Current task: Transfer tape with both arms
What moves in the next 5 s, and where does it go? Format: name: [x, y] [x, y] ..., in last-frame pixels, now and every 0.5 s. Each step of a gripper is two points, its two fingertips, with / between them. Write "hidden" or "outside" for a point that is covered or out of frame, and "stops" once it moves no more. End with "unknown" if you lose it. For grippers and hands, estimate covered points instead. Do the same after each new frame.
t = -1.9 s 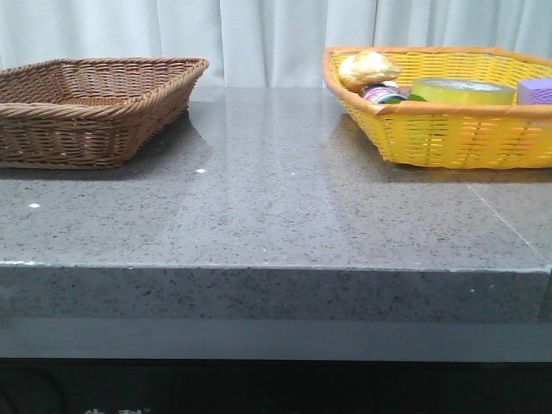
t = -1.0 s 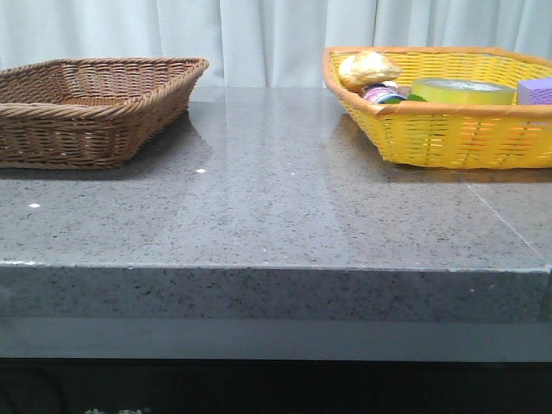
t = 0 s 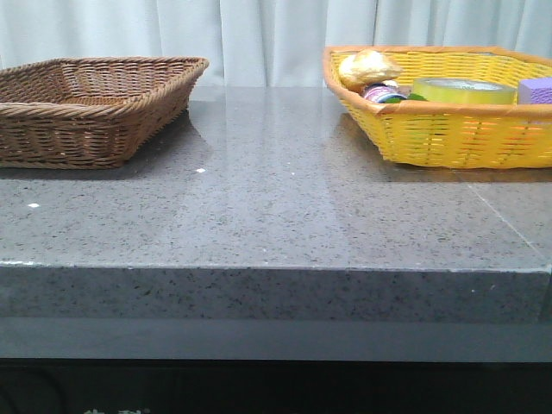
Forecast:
yellow tape roll: [463, 102] [463, 102] [463, 102] [463, 102] [463, 102] [463, 102] [465, 102] [476, 103] [487, 49] [408, 0] [252, 134]
robot's right gripper: outside outside outside outside outside [466, 26]/[519, 27] [422, 88]/[464, 86] [433, 90]/[449, 90] [444, 38]/[461, 38] outside [199, 100]/[221, 99]

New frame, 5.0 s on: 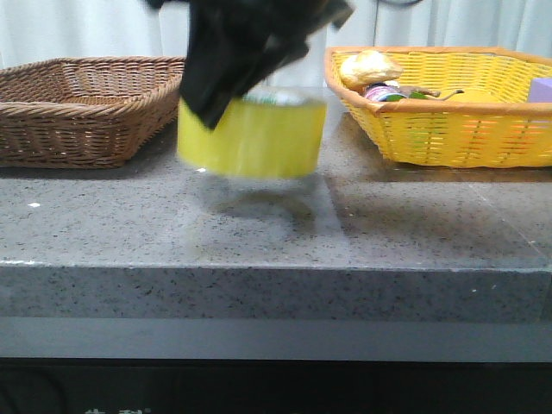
yellow tape roll: [252, 134] [245, 163] [244, 169] [244, 169] [244, 169] [244, 169] [244, 169] [244, 169] [249, 170] [250, 146] [234, 33]
robot's left gripper: outside outside outside outside outside outside [39, 82]/[107, 64] [154, 145]/[215, 131] [185, 149]/[227, 139] [195, 145]/[214, 140] [190, 12]/[208, 5]
robot's right gripper: [200, 97]/[222, 96] [184, 136]/[219, 132] outside outside outside stops

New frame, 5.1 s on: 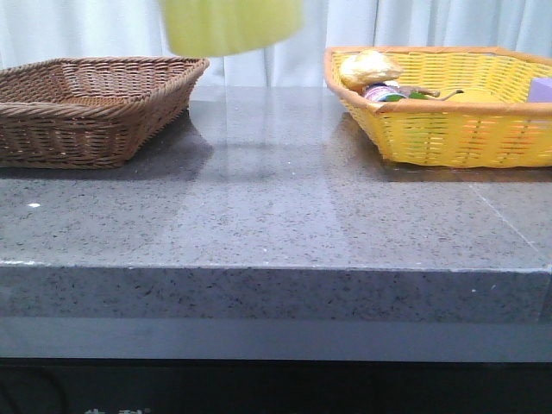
yellow tape roll: [231, 12] [117, 34] [66, 80] [69, 103] stops
robot's left gripper: outside outside [18, 78]/[34, 76] [9, 65]/[38, 61] outside outside stops

